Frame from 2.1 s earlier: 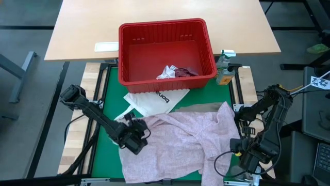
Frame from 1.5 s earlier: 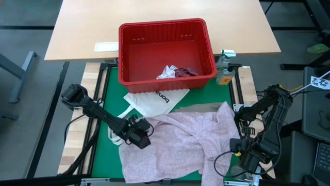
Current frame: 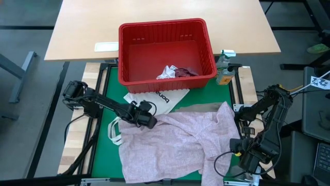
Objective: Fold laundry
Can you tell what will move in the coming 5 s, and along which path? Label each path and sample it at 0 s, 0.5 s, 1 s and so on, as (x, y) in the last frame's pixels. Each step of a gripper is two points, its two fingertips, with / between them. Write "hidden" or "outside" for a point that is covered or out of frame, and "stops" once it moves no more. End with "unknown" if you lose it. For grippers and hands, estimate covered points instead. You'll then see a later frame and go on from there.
robot's left gripper: (147, 111)/(150, 114) (143, 116)/(146, 119) (150, 116)/(152, 120) (148, 117)/(150, 120) (153, 119)/(153, 119) (150, 110)/(150, 110) (146, 125)/(146, 125) (147, 148)/(147, 148) (146, 146)/(147, 150) (131, 128)/(133, 132) (130, 134)/(133, 138)
robot's right gripper: (243, 151)/(243, 145) (242, 151)/(242, 145) (242, 152)/(242, 146) (241, 152)/(241, 147) (222, 143)/(223, 137) (218, 137)/(219, 132) (222, 140)/(223, 135) stops

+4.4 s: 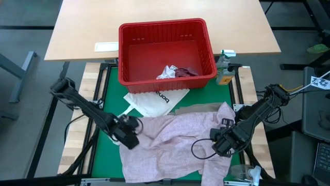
robot's left gripper: (136, 131)/(138, 136) (130, 134)/(133, 137) (130, 136)/(134, 139) (131, 139)/(131, 140) (122, 154)/(122, 154) (124, 151)/(124, 151) (123, 150)/(124, 152) (127, 150)/(130, 153) (139, 144)/(141, 147) (133, 148)/(135, 150) (129, 147)/(131, 150)
robot's right gripper: (221, 141)/(221, 136) (220, 141)/(221, 136) (220, 141)/(221, 136) (220, 141)/(221, 136) (224, 145)/(225, 140) (228, 145)/(229, 141) (233, 148)/(234, 143) (227, 148)/(227, 142) (208, 147)/(208, 142) (219, 150)/(219, 145) (223, 153)/(222, 147)

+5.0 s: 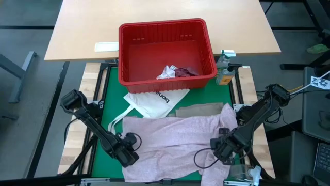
robot's left gripper: (129, 147)/(131, 150) (134, 138)/(136, 141) (136, 122)/(139, 124) (126, 120)/(129, 121) (119, 111)/(122, 113) (124, 112)/(127, 114) (131, 120)/(134, 121) (137, 147)/(138, 149) (134, 170)/(135, 173) (129, 173)/(130, 176) (134, 170)/(135, 172)
robot's right gripper: (223, 153)/(222, 147) (217, 147)/(216, 141) (219, 131)/(219, 126) (221, 133)/(221, 128) (217, 129)/(218, 124) (216, 131)/(216, 126) (215, 167)/(213, 161) (221, 175)/(218, 169) (221, 175)/(218, 168) (220, 176)/(217, 169) outside/(216, 184)

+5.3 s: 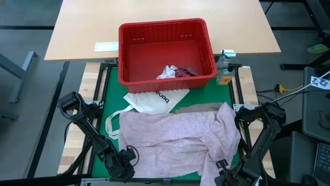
robot's left gripper: (134, 170)/(135, 172) (134, 170)/(135, 172) (134, 169)/(135, 172) (134, 169)/(135, 172) (134, 169)/(135, 172) (137, 167)/(138, 169) (137, 166)/(138, 170) (132, 174)/(131, 181) (136, 163)/(135, 170) (136, 159)/(135, 162) (137, 157)/(137, 157)
robot's right gripper: outside/(222, 181) (222, 182)/(220, 176) (223, 181)/(220, 176) (221, 178)/(219, 174) (220, 177)/(220, 176) (214, 167)/(214, 167) (208, 150)/(208, 149) (205, 145)/(205, 144) (206, 146)/(206, 145) (206, 146)/(206, 145) (209, 143)/(210, 143)

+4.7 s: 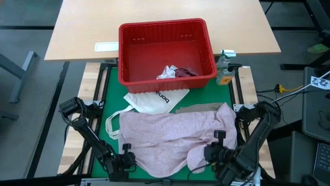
pink shirt: (179, 140) (179, 135) (180, 133) stops
robot's left gripper: (136, 163)/(136, 163) (132, 147)/(132, 147) (126, 133)/(126, 133) (126, 125)/(126, 125) (125, 123)/(128, 125) (126, 124)/(129, 127) (132, 129)/(134, 131) (131, 146)/(132, 148) (127, 149)/(129, 151) (116, 144)/(118, 146) (113, 148)/(114, 150)
robot's right gripper: (207, 145)/(207, 144) (211, 142)/(211, 141) (218, 121)/(218, 121) (220, 116)/(220, 116) (220, 117)/(221, 116) (222, 125)/(225, 118) (223, 122)/(226, 116) (217, 135)/(219, 128) (218, 144)/(219, 137) (222, 134)/(224, 127) (225, 138)/(227, 131)

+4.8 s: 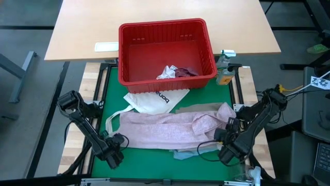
pink shirt: (179, 130) (179, 132) (179, 132) (179, 132) (179, 131) (179, 131) (175, 129) (171, 128) stops
robot's left gripper: (112, 145)/(113, 147) (115, 153)/(117, 156) (139, 142)/(141, 145) (148, 138)/(149, 141) (151, 133)/(152, 135) (148, 131)/(150, 133) (139, 124)/(140, 127) (131, 124)/(132, 126) (131, 126)/(132, 128) (135, 128)/(136, 131) (149, 127)/(150, 130)
robot's right gripper: (226, 136)/(228, 129) (226, 140)/(227, 133) (232, 153)/(234, 146) (233, 152)/(236, 146) (228, 150)/(231, 144) (238, 142)/(239, 141) (239, 145)/(239, 145) (238, 145)/(238, 145) (238, 146)/(238, 144) (241, 151)/(241, 143) (229, 141)/(229, 134)

